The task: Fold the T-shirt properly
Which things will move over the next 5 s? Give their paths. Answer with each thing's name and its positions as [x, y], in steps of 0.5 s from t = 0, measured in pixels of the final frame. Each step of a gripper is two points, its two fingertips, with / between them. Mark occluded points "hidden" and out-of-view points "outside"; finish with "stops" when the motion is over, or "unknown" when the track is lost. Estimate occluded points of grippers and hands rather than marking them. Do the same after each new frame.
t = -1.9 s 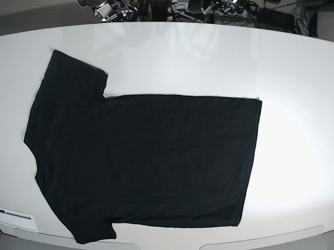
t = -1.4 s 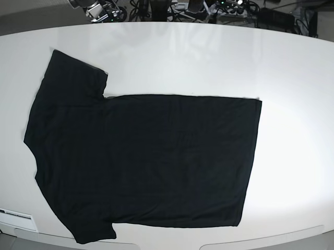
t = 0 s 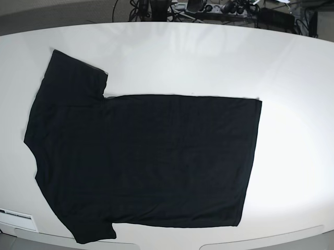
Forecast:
black T-shirt: [134, 154] [134, 154] [134, 154] [134, 154] [134, 154] [134, 154] [134, 156] [136, 147] [139, 136] [140, 122] [135, 106]
robot's left gripper: outside [258, 25]/[258, 25] [269, 76]/[269, 75] [262, 83]/[260, 68] [249, 95]/[249, 78] [241, 99]/[242, 94] [244, 99]/[244, 98] [243, 103]/[243, 102] [257, 106]/[257, 105] [252, 62]/[252, 61] [246, 41]/[246, 40]
robot's right gripper: outside [77, 6]/[76, 7] [100, 55]/[99, 55] [101, 55]/[100, 55] [92, 60]/[91, 61] [93, 56]/[93, 57] [87, 63]/[71, 75] [75, 75]/[74, 76] [73, 60]/[72, 61] [64, 28]/[63, 29] [54, 8]/[53, 9]

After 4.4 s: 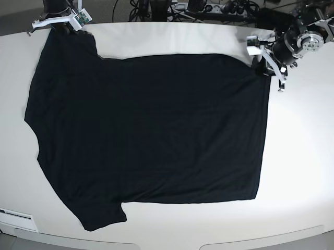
black T-shirt: [141, 127] [134, 104] [137, 115] [140, 126] [140, 132] [140, 133] [140, 134] [140, 137] [139, 126] [138, 107] [137, 92]
robot's left gripper: [254, 71]/[254, 70] [248, 40]/[248, 39] [246, 82]/[246, 80] [252, 104]/[251, 103] [250, 120]/[249, 119] [259, 131]/[247, 123] [251, 132]/[251, 132] [232, 117]/[231, 117] [237, 101]/[237, 101] [239, 67]/[239, 67] [231, 47]/[231, 47]
robot's right gripper: [66, 35]/[65, 36] [56, 7]/[55, 8] [34, 55]/[33, 55] [59, 106]/[58, 107] [59, 120]/[58, 121] [59, 129]/[47, 133] [56, 126]/[55, 127] [69, 101]/[68, 101] [67, 81]/[66, 81] [59, 57]/[58, 57] [53, 45]/[53, 45]

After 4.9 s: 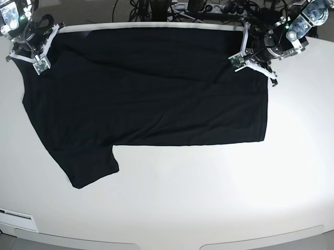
robot's left gripper: [230, 46]/[230, 46] [232, 51]/[232, 50] [235, 58]/[235, 58] [240, 71]/[239, 71] [288, 129]/[288, 129] [279, 145]/[268, 147] [249, 138]/[241, 140] [244, 136]/[243, 136] [243, 135]/[242, 135] [243, 135]/[242, 135] [238, 133]/[238, 133]
robot's right gripper: [52, 47]/[52, 47] [54, 41]/[53, 42] [54, 53]/[51, 55] [45, 71]/[41, 73] [42, 76]/[38, 78] [44, 78]/[40, 80] [45, 80]/[40, 83] [44, 145]/[29, 147] [61, 164]/[53, 159] [79, 164]/[71, 160] [84, 161]/[83, 161]

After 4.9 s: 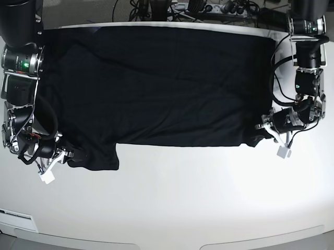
black T-shirt: [140, 90] [145, 84] [146, 79] [144, 74] [142, 67] [142, 65] [142, 65] [142, 65] [142, 65] [133, 71] [116, 80]
robot's left gripper: [241, 135]/[241, 135] [228, 124]/[228, 123] [239, 122]/[239, 121] [248, 102]/[247, 102] [247, 83]/[246, 83] [245, 79]/[245, 79] [247, 76]/[241, 64] [257, 86]/[249, 75] [267, 103]/[259, 92] stops
robot's right gripper: [86, 160]/[85, 160] [74, 129]/[73, 130] [64, 116]/[63, 117] [50, 122]/[48, 123] [47, 96]/[46, 97] [49, 85]/[48, 86] [57, 80]/[46, 91] [51, 106]/[50, 106] [70, 91]/[69, 91] [77, 80]/[76, 80] [46, 88]/[45, 88]

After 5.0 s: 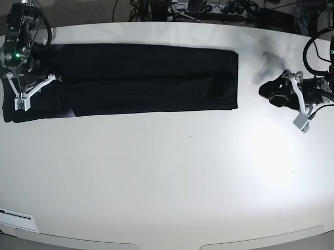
black T-shirt: [116, 80] [121, 77] [121, 77] [130, 79] [143, 82] [153, 85] [145, 86] [121, 84] stops
robot's left gripper: [267, 103]/[257, 93] [279, 96]/[267, 94] [247, 88]/[238, 88] [220, 91]/[219, 91] [246, 98]/[245, 98] [257, 103]/[256, 103] [240, 106]/[239, 105] [178, 96]/[178, 95] [174, 107]/[168, 98] [172, 106]/[172, 106] [187, 104]/[186, 104]
robot's right gripper: [46, 88]/[45, 88] [55, 92]/[37, 93] [54, 92]/[37, 93] [55, 92]/[37, 93] [52, 113]/[52, 113] [66, 93]/[66, 93] [68, 87]/[68, 87] [69, 86]/[68, 87] [75, 83]/[66, 86] [76, 83]/[66, 86] [77, 89]/[66, 93]

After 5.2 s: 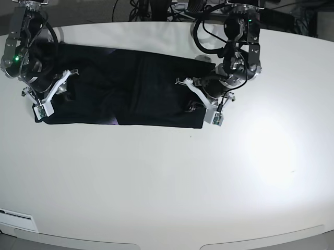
black T-shirt: [120, 87] [117, 87] [121, 87] [125, 87] [126, 87] [126, 86] [77, 90] [82, 100] [97, 100] [110, 99] [111, 99]
robot's left gripper: [181, 106]/[181, 106] [183, 105]/[183, 105] [192, 105]/[191, 105] [191, 105]/[191, 104] [191, 105]/[191, 104] [186, 103]/[186, 103] [179, 107]/[175, 104] [181, 107]/[178, 104] [181, 106]/[178, 103] [183, 106]/[179, 104] [184, 106]/[181, 103]
robot's right gripper: [76, 100]/[65, 104] [31, 102]/[19, 100] [42, 90]/[33, 86] [64, 83]/[56, 82] [71, 82]/[64, 82] [65, 88]/[64, 88] [23, 100]/[21, 100] [42, 120]/[40, 121] [80, 117]/[78, 117] [105, 111]/[103, 111] [157, 79]/[146, 98]

